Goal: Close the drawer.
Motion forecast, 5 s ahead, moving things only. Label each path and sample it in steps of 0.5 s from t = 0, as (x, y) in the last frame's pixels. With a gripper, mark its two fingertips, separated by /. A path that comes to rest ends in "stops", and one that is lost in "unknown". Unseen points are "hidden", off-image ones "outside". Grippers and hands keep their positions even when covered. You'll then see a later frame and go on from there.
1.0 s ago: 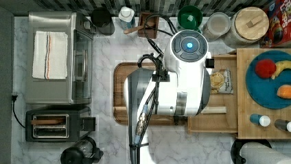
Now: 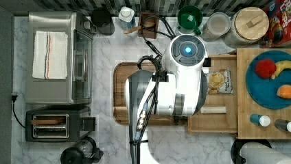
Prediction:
wooden drawer with black handle: (213, 93) (213, 93) (213, 93) (213, 93) (213, 93) (213, 93) (214, 93) (216, 93) (218, 93) (229, 93) (247, 93)
bag of potato chips: (213, 82) (213, 82) (213, 82) (213, 82) (213, 82) (213, 82) (214, 82) (216, 82) (218, 82) (225, 82) hidden
pale wrapped stick: (213, 110) (213, 110) (213, 110) (213, 110) (213, 110) (213, 110) (214, 110) (216, 110) (219, 110) (226, 110) hidden
gripper: (175, 77)/(165, 70) (176, 76)/(155, 69) (164, 83)/(151, 82) (146, 84)/(142, 84) (143, 84)/(139, 85) (159, 92)/(155, 93) (169, 98)/(165, 98) (172, 90)/(168, 90) (180, 91)/(177, 92) (190, 91)/(187, 91) (209, 90)/(205, 90)

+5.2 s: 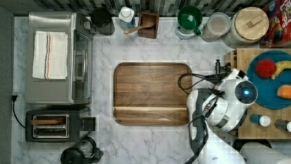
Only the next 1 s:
wooden drawer with black handle: (255, 93) (261, 93) (261, 93)
gripper: (217, 90)/(213, 90) (223, 89)/(219, 89) (222, 88)/(219, 88)

